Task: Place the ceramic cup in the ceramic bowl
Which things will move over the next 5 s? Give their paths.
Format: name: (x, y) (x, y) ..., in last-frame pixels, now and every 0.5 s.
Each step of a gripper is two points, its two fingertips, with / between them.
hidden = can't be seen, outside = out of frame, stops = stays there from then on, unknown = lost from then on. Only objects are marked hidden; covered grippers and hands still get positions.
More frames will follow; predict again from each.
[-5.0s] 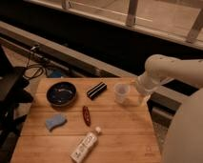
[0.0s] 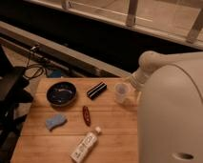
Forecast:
translucent white cup: (122, 93) (117, 92) (112, 91) (106, 90) (101, 89) (96, 88) (91, 87) (86, 85) (81, 84) (76, 83) (70, 82)
robot's right gripper: (123, 85)/(137, 102) (123, 84)/(137, 101) (122, 84)/(136, 101) (121, 88)/(135, 104) (120, 95)/(132, 109) (120, 96)/(124, 100) (116, 92)/(118, 94) (110, 86)/(114, 89) (103, 85)/(104, 86) (92, 82)/(93, 83) (79, 81)/(81, 82)

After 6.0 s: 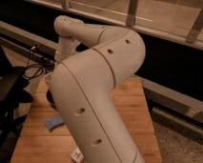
translucent white cup: (54, 86) (54, 86) (54, 87) (54, 88) (54, 88) (54, 89) (54, 89) (54, 90) (54, 90) (55, 90) (61, 89)
robot's right gripper: (63, 83)/(64, 83) (66, 81)/(67, 82) (69, 82)/(70, 83) (68, 84)/(69, 84) (67, 85)/(68, 86) (63, 85)/(68, 89) (61, 87)/(67, 90) (61, 88)/(66, 92) (59, 90)/(65, 93) (62, 90)/(63, 91) (68, 88)/(72, 91)

